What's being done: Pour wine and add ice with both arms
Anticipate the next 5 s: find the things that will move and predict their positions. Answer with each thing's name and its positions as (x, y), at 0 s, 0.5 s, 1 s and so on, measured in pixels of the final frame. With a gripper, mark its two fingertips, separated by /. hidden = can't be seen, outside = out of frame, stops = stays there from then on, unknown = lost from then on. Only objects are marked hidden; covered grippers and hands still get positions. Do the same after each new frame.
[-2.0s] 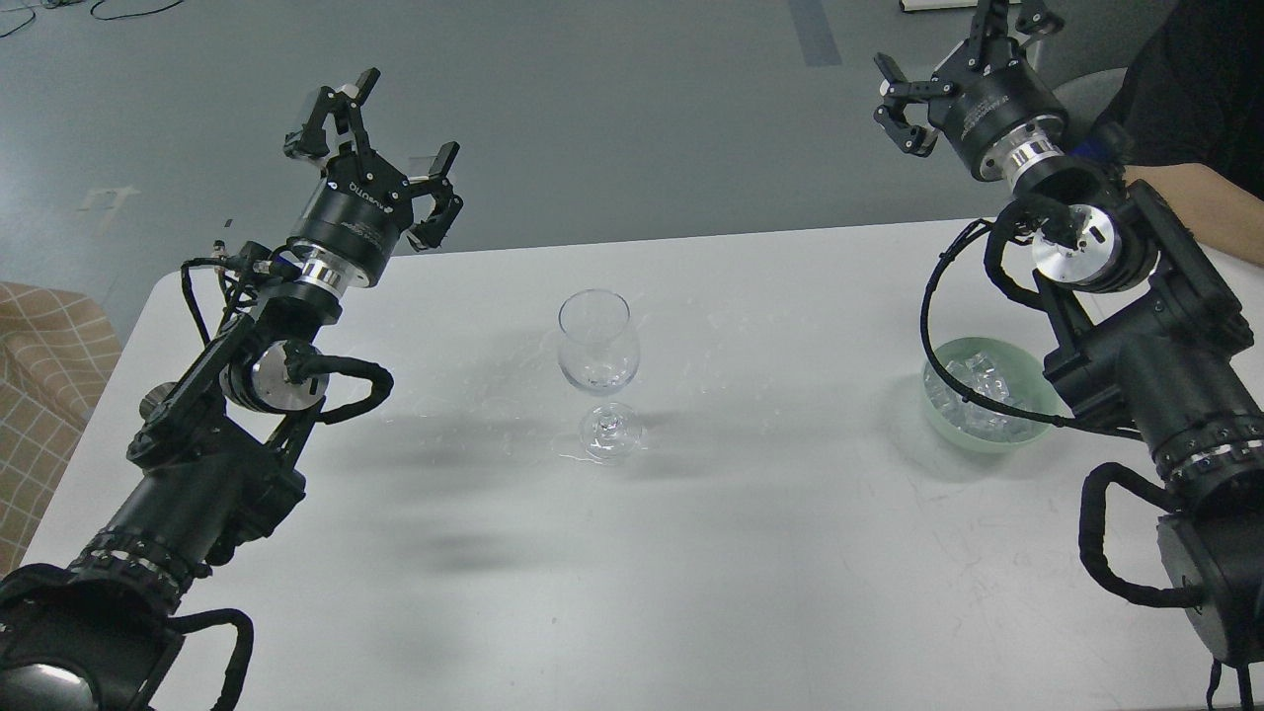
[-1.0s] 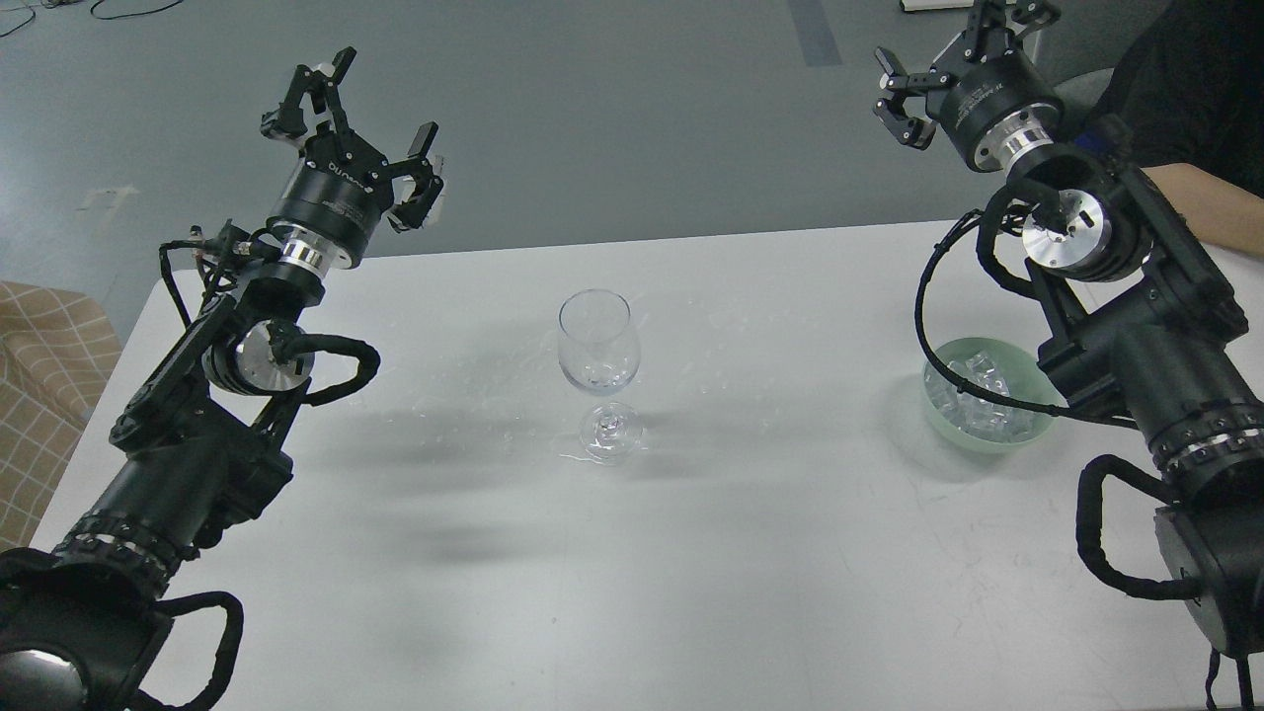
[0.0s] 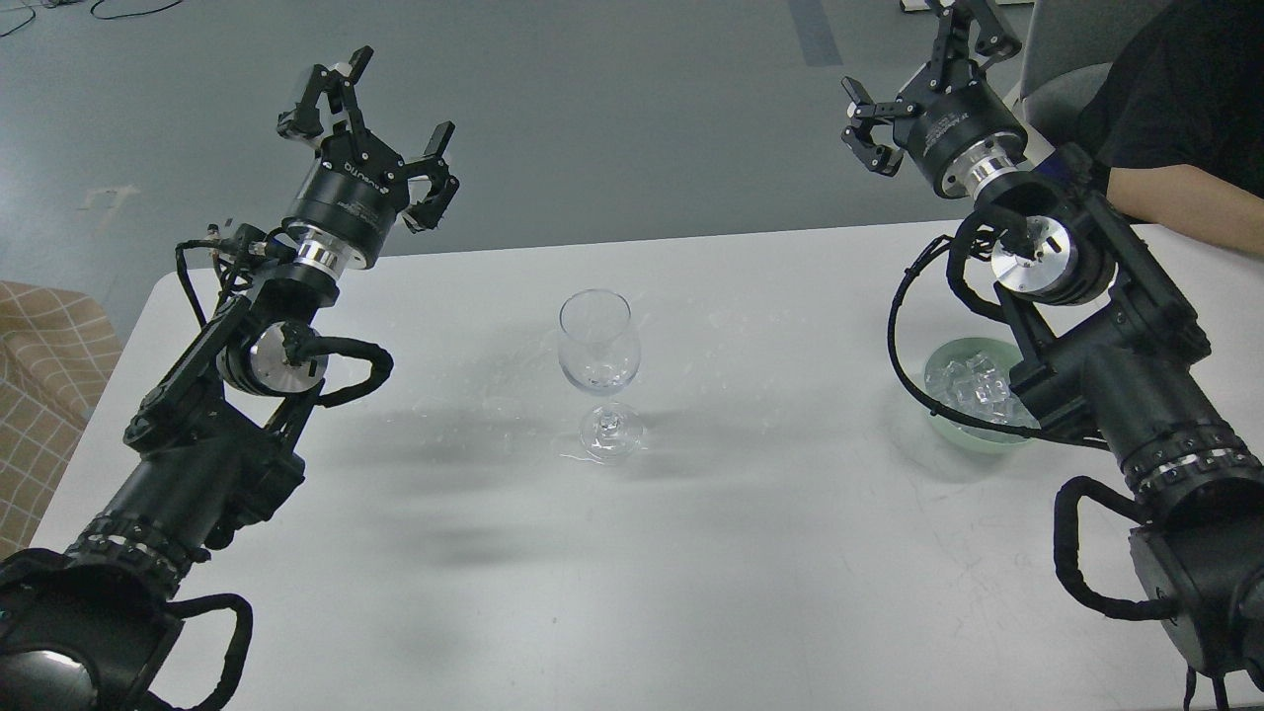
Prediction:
robot's left gripper: (367, 53)/(444, 121) (359, 51)/(437, 117) (365, 54)/(446, 119) (212, 82)/(316, 142) (92, 260)/(201, 303) (91, 390)/(196, 416) (152, 427)/(245, 451) (177, 428)/(266, 447) (179, 418)/(267, 433) (178, 420)/(266, 436) (174, 429)/(262, 443)
robot's right gripper: outside/(850, 80) (917, 9)/(848, 90) (918, 11)/(848, 92) (915, 15)/(847, 95) (895, 28)/(833, 110) (893, 37)/(832, 118) (893, 38)/(832, 119) (892, 44)/(832, 124) stops

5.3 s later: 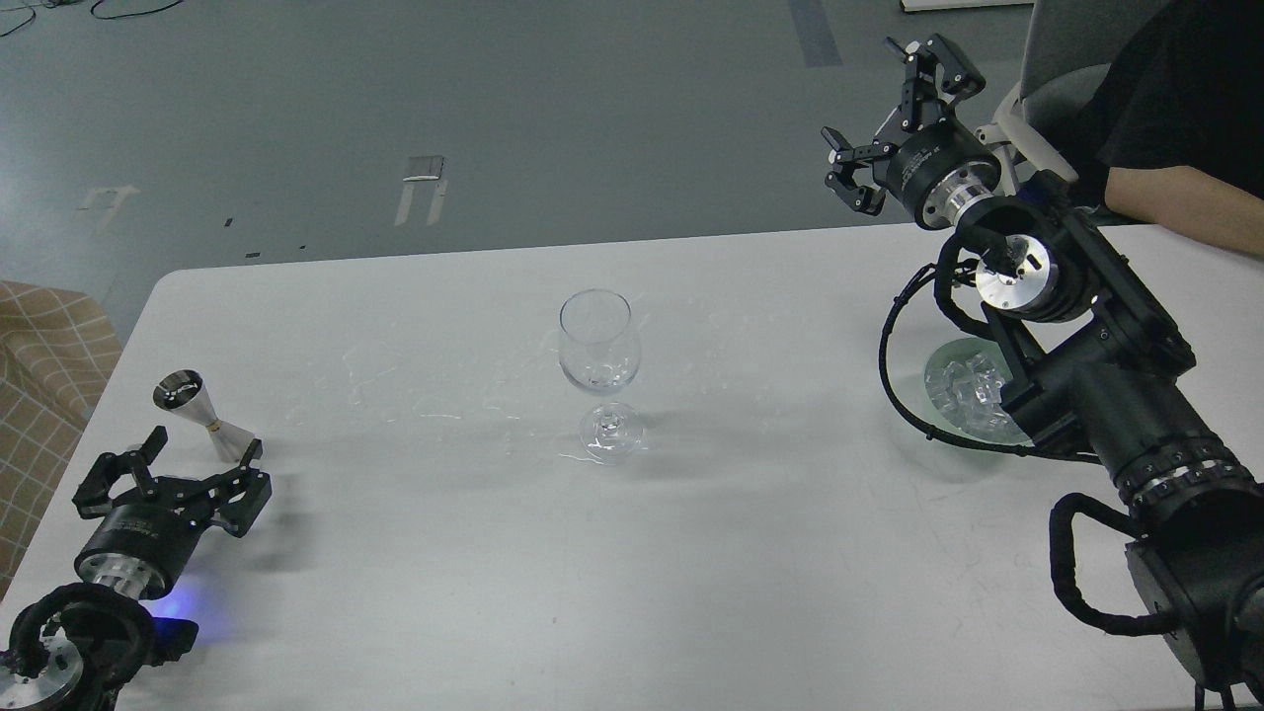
steel jigger: (205, 417) (205, 417) (205, 417) (206, 416) (207, 415) (207, 406) (206, 389) (239, 356) (321, 300) (412, 265) (482, 268)
robot's left gripper: (162, 430)/(251, 441) (163, 414)/(251, 424) (162, 398)/(249, 407) (181, 392)/(244, 400) (197, 394)/(236, 399) (213, 394)/(220, 395) (207, 383)/(213, 383) (233, 344)/(238, 345) (341, 279)/(346, 282) (441, 254)/(446, 258) (509, 260)/(514, 265)

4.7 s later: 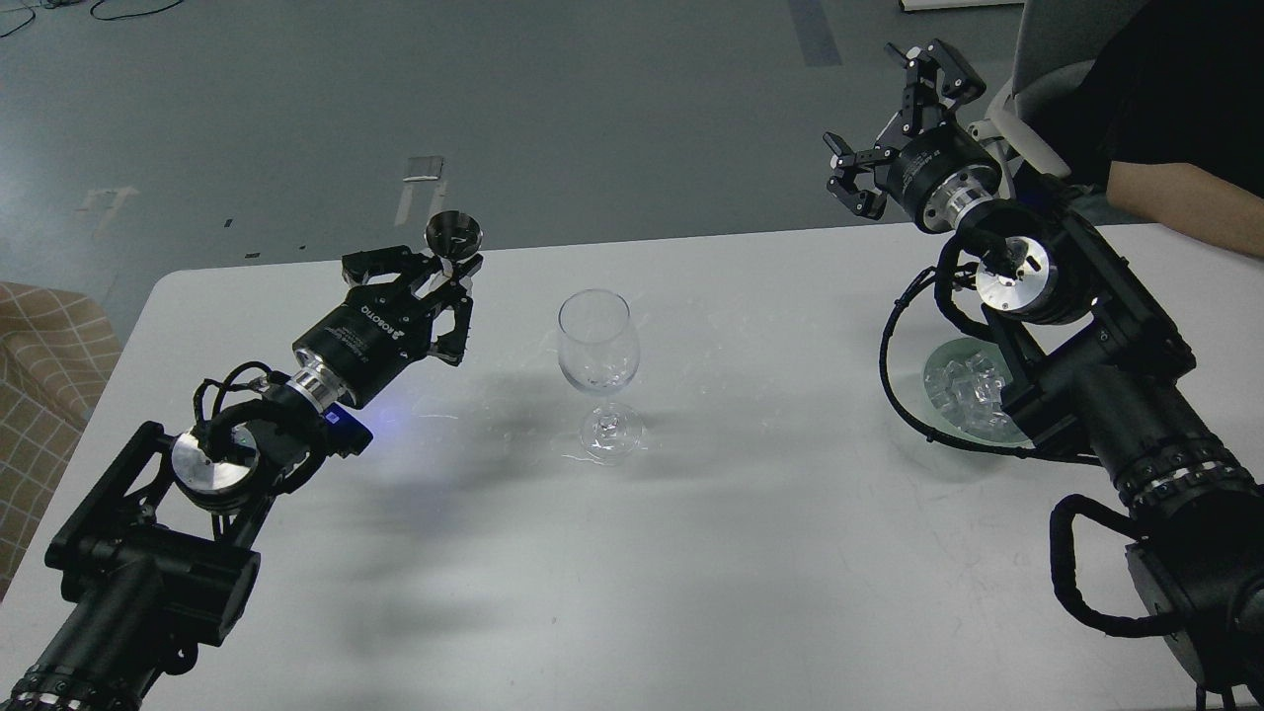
steel jigger: (448, 259) (505, 274) (507, 266) (505, 261) (502, 255) (505, 254) (509, 252) (512, 251) (513, 236) (506, 224) (500, 216)
robot's left gripper: (469, 249)/(474, 253) (527, 264)/(532, 269) (533, 270)/(537, 276) (534, 260)/(538, 265) (524, 238)/(528, 244) (527, 231)/(530, 237) (528, 226)/(531, 233) (528, 228)/(530, 235) (525, 209)/(527, 216) (513, 194)/(514, 201) (510, 189)/(511, 195)

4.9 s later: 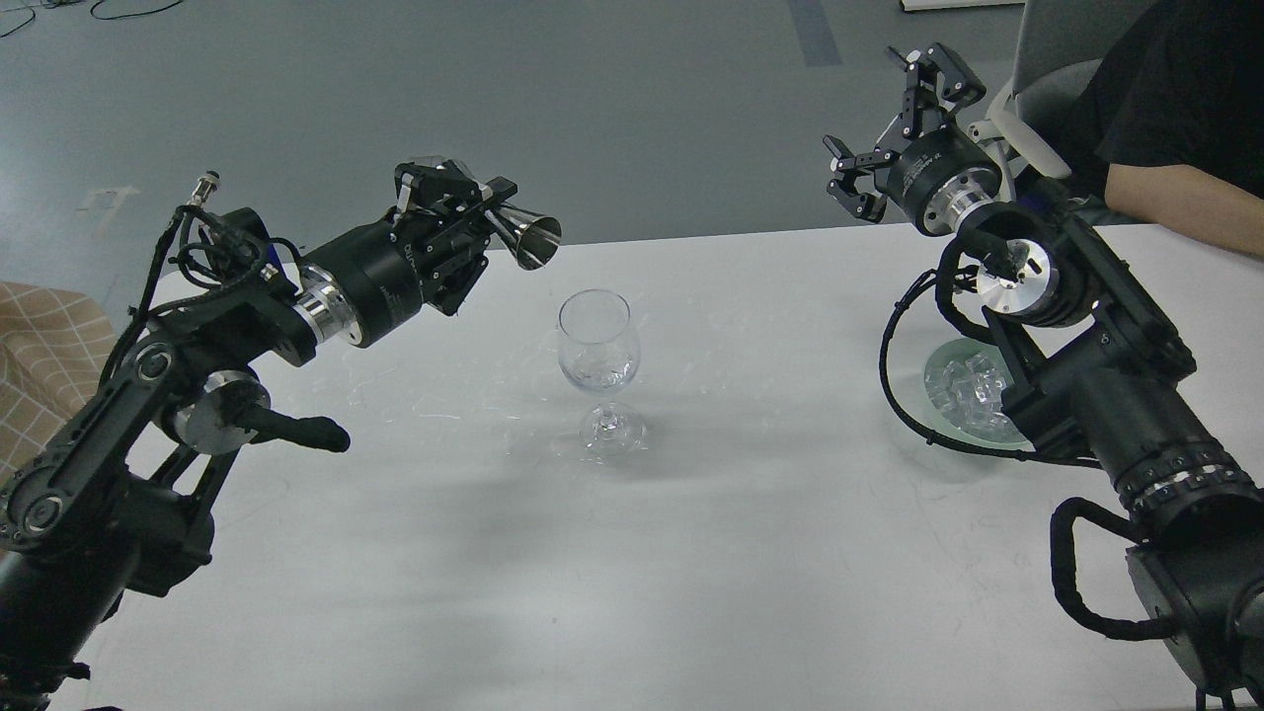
steel jigger: (500, 219) (500, 190) (476, 203) (357, 277) (313, 325) (308, 358) (305, 381) (308, 394) (307, 403) (303, 410) (301, 412)
robot's left gripper: (510, 192)/(510, 198) (513, 161)/(513, 168) (473, 195)/(478, 204) (350, 296)/(358, 300) (323, 323)/(332, 325) (310, 357)/(322, 359) (307, 378)/(321, 380) (299, 384)/(329, 387) (298, 384)/(332, 388) (293, 388)/(330, 393) (264, 390)/(344, 402)

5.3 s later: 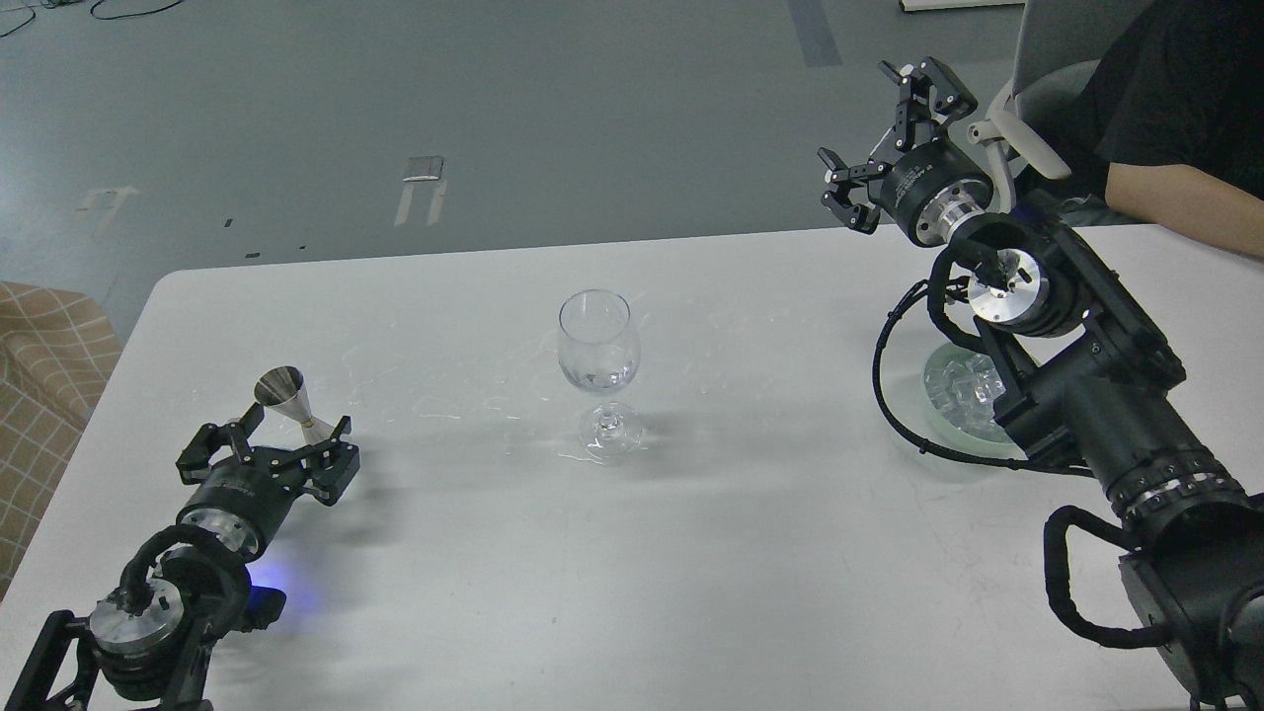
robot's left gripper: (256, 409)/(338, 422) (209, 440)/(296, 455) (32, 385)/(135, 420) outside/(84, 228) (199, 58)/(243, 155) (254, 20)/(290, 111) (257, 13)/(297, 103) (272, 14)/(310, 104) (290, 26)/(327, 115) stops
robot's right gripper: (883, 73)/(826, 151) (883, 74)/(826, 152) (894, 66)/(837, 145) (940, 49)/(880, 132) (1058, 31)/(1021, 126) (1081, 109)/(1126, 166) (1019, 246)/(1095, 241) (993, 339)/(1068, 320) (973, 361)/(1046, 345) (951, 391)/(1020, 375) (950, 399)/(1010, 387)

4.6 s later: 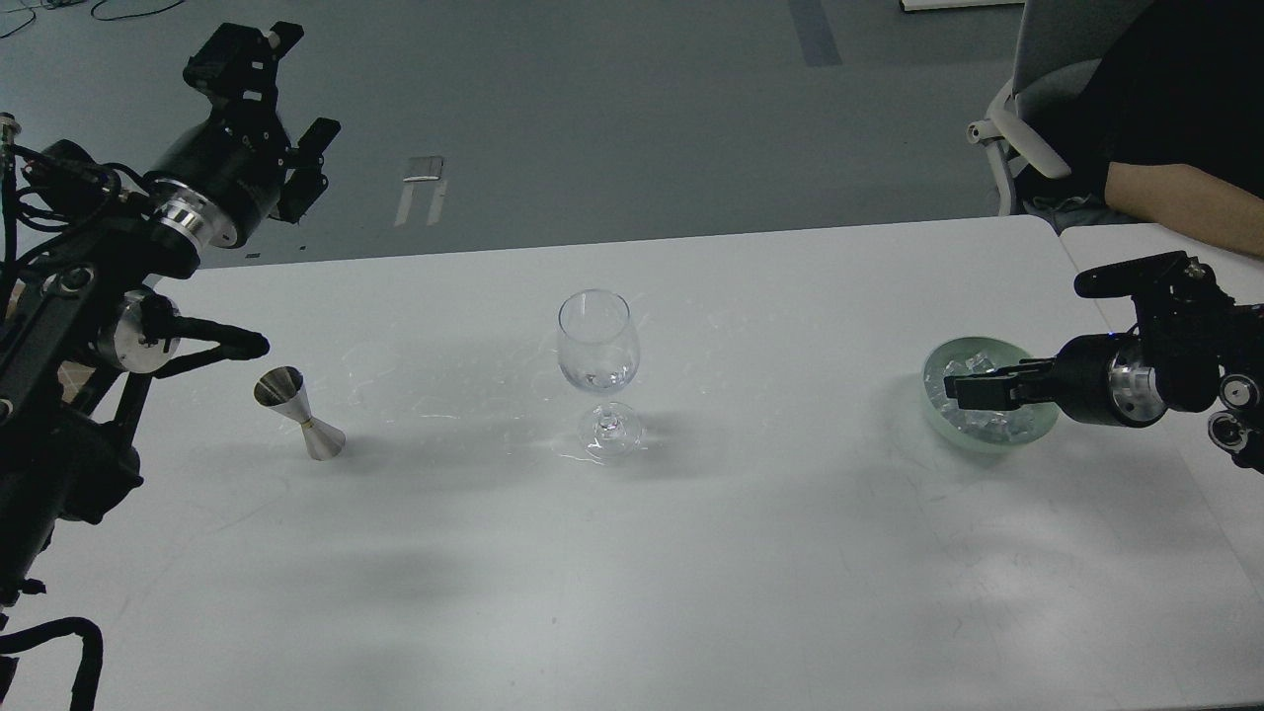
clear ice cube: (970, 401) (970, 401) (970, 401) (968, 400) (985, 322) (935, 123) (630, 111) (546, 245) (547, 297) (545, 316) (543, 326)
robot's right gripper: (948, 393)/(1017, 377) (954, 399)/(1005, 388) (959, 401)/(992, 395) (963, 403)/(981, 399) (985, 343)/(1003, 338) (909, 108)/(928, 100) (612, 122)/(629, 111) (539, 266)/(554, 255) (542, 305)/(557, 294) (540, 322)/(556, 310) (534, 327)/(561, 308)

